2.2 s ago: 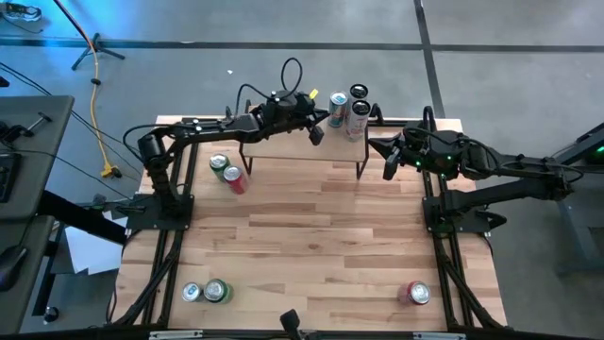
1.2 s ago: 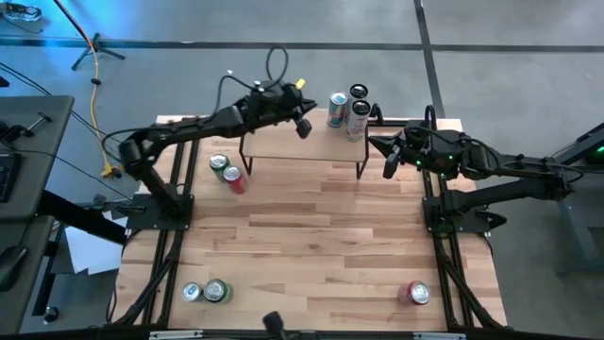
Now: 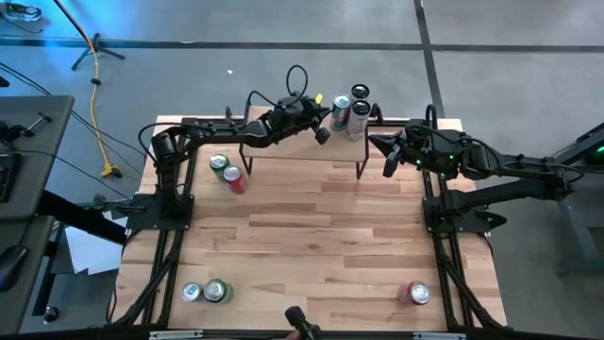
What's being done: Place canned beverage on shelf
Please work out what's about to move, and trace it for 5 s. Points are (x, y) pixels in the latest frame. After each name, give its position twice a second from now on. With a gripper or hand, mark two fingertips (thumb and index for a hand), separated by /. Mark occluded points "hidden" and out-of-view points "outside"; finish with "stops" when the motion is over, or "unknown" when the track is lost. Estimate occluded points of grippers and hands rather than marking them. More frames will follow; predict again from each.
hand on the left: (302, 338)/(297, 331) (288, 337)/(282, 328) outside outside outside outside outside outside outside outside outside
hand on the right: outside outside outside outside (371, 332)/(401, 329) (367, 331)/(398, 327) (362, 330)/(393, 325) (357, 329)/(389, 323) (347, 321)/(381, 320) outside outside
robot's left gripper: (330, 110)/(330, 110) (319, 98)/(319, 98) (300, 94)/(300, 94) (284, 104)/(284, 104) (257, 104)/(257, 104) (259, 112)/(259, 112) (259, 113)/(259, 113) (259, 111)/(259, 111) (259, 110)/(259, 110) (259, 109)/(259, 109) (258, 101)/(258, 101)
robot's right gripper: (369, 137)/(369, 137) (364, 136)/(364, 136) (351, 107)/(351, 107) (338, 102)/(339, 101) (332, 105)/(343, 92) (334, 108)/(342, 92) (335, 108)/(343, 91) (335, 107)/(341, 93) (331, 108)/(334, 95) (323, 98)/(328, 86) (342, 93)/(342, 93)

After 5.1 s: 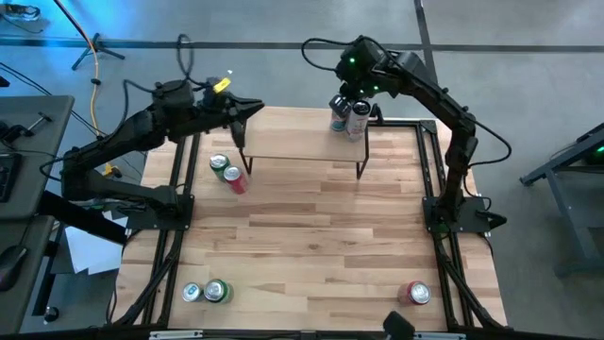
robot's left gripper: (263, 102)/(263, 102) (320, 129)/(320, 129) (329, 128)/(329, 128) (287, 122)/(287, 122) (245, 147)/(245, 147) (251, 167)/(251, 167) (254, 170)/(254, 170) (252, 164)/(252, 165) (247, 141)/(250, 160) (245, 143)/(245, 168) (219, 245)/(215, 268)
robot's right gripper: (341, 94)/(341, 93) (375, 92)/(375, 92) (389, 114)/(389, 114) (373, 132)/(373, 132) (359, 148)/(359, 148) (359, 151)/(359, 151) (359, 150)/(359, 150) (359, 150)/(359, 150) (358, 151)/(358, 151) (359, 152)/(359, 152) (361, 160)/(361, 160)

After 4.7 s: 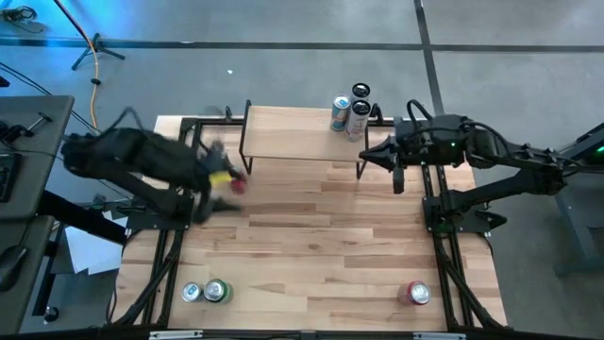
blue and silver slim can: (194, 292) (194, 292) hidden hidden hidden (194, 292) (194, 292) (188, 254) (241, 177) (263, 162) (274, 159)
robot's left gripper: (247, 183)/(243, 209) (203, 262)/(202, 286) (188, 284)/(188, 311) (188, 279)/(189, 305) (191, 280)/(191, 304) (192, 275)/(193, 298) (190, 279)/(190, 291) (179, 239)/(180, 249) (223, 170)/(225, 181) (243, 144)/(246, 156) (262, 151)/(263, 163)
robot's right gripper: (359, 155)/(359, 155) (361, 160)/(361, 160) (363, 163)/(363, 163) (364, 164)/(364, 164) (365, 166)/(365, 165) (365, 166)/(365, 166) (365, 166)/(365, 166) (365, 166)/(365, 166) (346, 159)/(346, 159) (318, 148)/(318, 147) (302, 178)/(304, 154)

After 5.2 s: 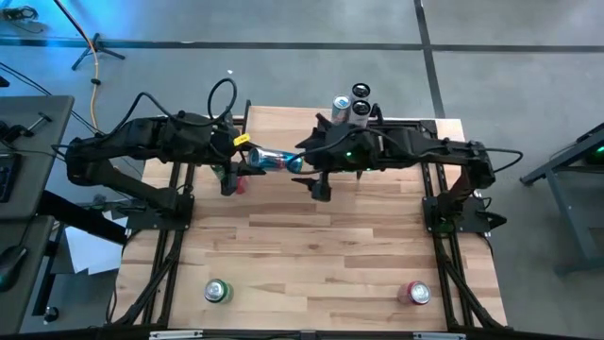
blue and silver slim can: (276, 161) (283, 161) (290, 160) (295, 156) (326, 158) (327, 170) (310, 144) (305, 133) (304, 133) (304, 134) (308, 139)
robot's left gripper: (262, 151)/(263, 163) (270, 152)/(272, 165) (277, 153)/(278, 166) (273, 148)/(275, 168) (251, 150)/(256, 168) (248, 148)/(252, 162) stops
robot's right gripper: (294, 178)/(297, 148) (281, 176)/(286, 146) (285, 171)/(290, 150) (289, 164)/(292, 148) (327, 165)/(332, 150) (317, 176)/(326, 167) (299, 140)/(312, 135) (296, 133)/(309, 130) (295, 132)/(310, 128) (294, 134)/(310, 129) (293, 137)/(308, 132)

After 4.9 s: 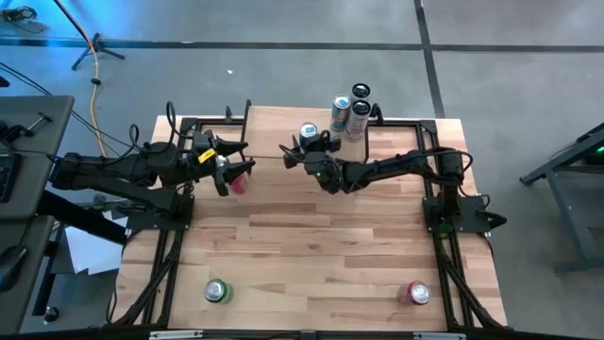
robot's right gripper: (293, 136)/(308, 131) (292, 138)/(307, 133) (292, 137)/(307, 132) (293, 136)/(308, 131) (289, 138)/(308, 130) (289, 138)/(311, 129) (286, 144)/(308, 134) (298, 148)/(322, 138) (296, 159)/(319, 145) (321, 189)/(340, 169) (358, 204)/(369, 184)

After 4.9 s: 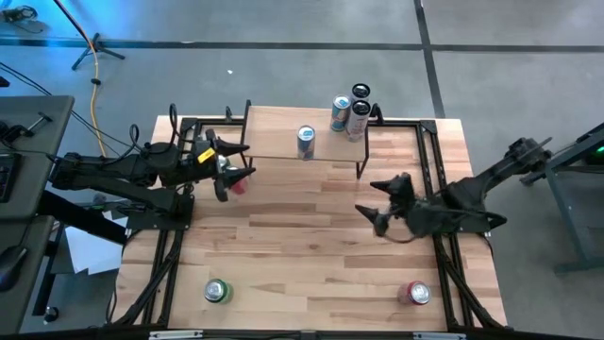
robot's left gripper: (250, 149)/(254, 167) (252, 155)/(251, 174) (252, 154)/(251, 173) (252, 155)/(251, 174) (252, 155)/(252, 174) (252, 156)/(252, 174) (253, 160)/(254, 178) (254, 172)/(254, 173) (269, 174)/(269, 174) (294, 166)/(294, 166) (298, 153)/(298, 153)
robot's right gripper: (355, 205)/(369, 184) (365, 198)/(365, 172) (365, 194)/(362, 173) (363, 186)/(363, 166) (362, 178)/(362, 177) (359, 185)/(359, 185) (357, 180)/(357, 180) (356, 177)/(356, 177) (357, 173)/(357, 173) (358, 169)/(358, 169) (358, 168)/(358, 168)

